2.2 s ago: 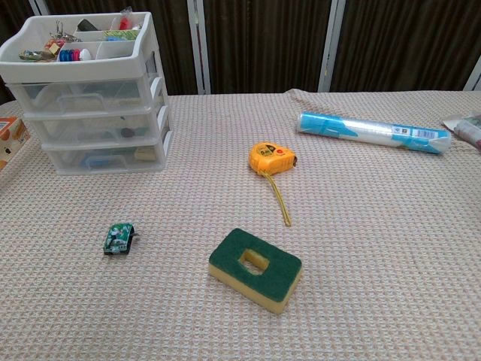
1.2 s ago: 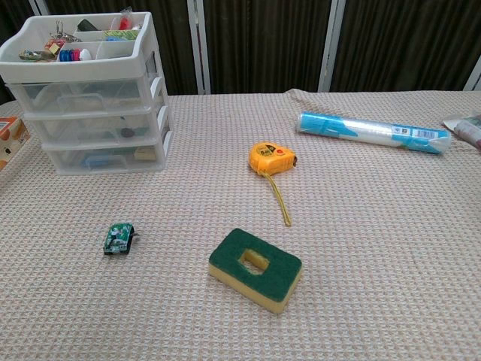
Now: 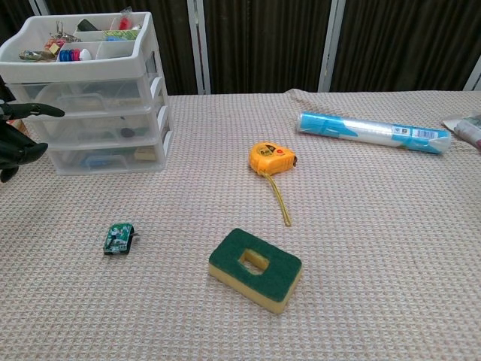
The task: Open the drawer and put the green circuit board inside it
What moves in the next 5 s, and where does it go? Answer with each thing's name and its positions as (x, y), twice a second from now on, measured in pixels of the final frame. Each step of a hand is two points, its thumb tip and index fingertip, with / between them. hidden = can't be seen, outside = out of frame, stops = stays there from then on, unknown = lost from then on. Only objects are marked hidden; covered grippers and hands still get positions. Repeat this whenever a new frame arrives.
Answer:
left robot hand: (4, 180)/(63, 114) (37, 169)/(86, 108) (54, 169)/(97, 110) (63, 164)/(103, 109) (70, 163)/(108, 109) (63, 169)/(104, 108) (41, 165)/(92, 99) (16, 151)/(72, 80) (0, 130)/(33, 58) (0, 141)/(21, 79) (0, 146)/(26, 83)

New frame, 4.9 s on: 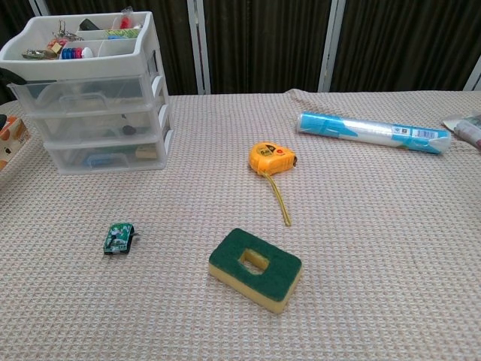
clear plastic drawer: (88, 85) (89, 84) (88, 88) (82, 103) (74, 126) stops
left robot hand: (0, 147)/(26, 83) (0, 143)/(29, 82) (0, 132)/(32, 88) (0, 126)/(26, 100) (0, 131)/(5, 105) (0, 128)/(1, 81) (0, 173)/(1, 117) (6, 233)/(80, 150) (35, 253)/(119, 190) (58, 256)/(124, 209) (76, 259)/(126, 222)

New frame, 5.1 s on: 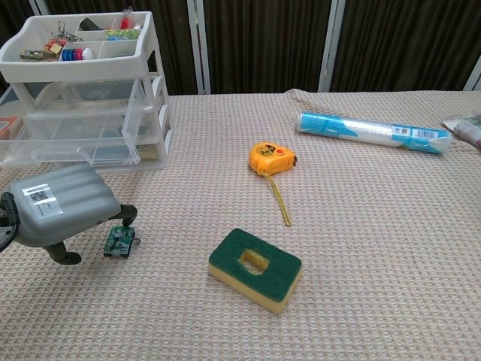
green circuit board: (119, 241) (119, 238) (118, 241) (125, 235) (124, 203) (108, 125) (75, 122) (62, 137) (62, 141) (62, 141) (64, 136)
left robot hand: (79, 259)/(126, 224) (90, 247)/(135, 211) (101, 246)/(129, 224) (115, 226)/(129, 221) (114, 193)/(130, 188) (93, 118)/(112, 110) (52, 101)/(75, 72) (32, 100)/(66, 51) (12, 148)/(60, 110) (0, 220)/(36, 206) (2, 218)/(49, 210)

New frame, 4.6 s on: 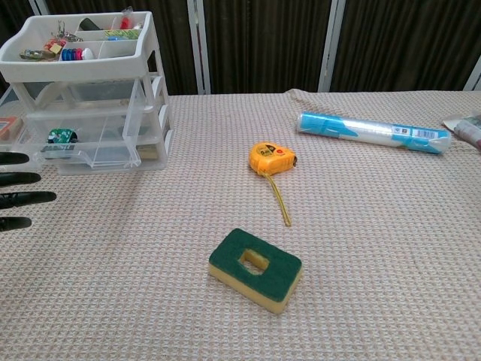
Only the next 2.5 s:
green circuit board: (62, 141) (64, 134) (67, 126) (71, 115) (77, 102) (82, 95)
clear plastic drawer: (74, 129) (76, 121) (76, 113) (77, 105) (83, 93) (88, 86)
left robot hand: (0, 233)/(30, 223) (2, 214)/(54, 207) (5, 193)/(68, 188) (8, 171)/(67, 166) (11, 151)/(66, 147) (15, 141)/(69, 135)

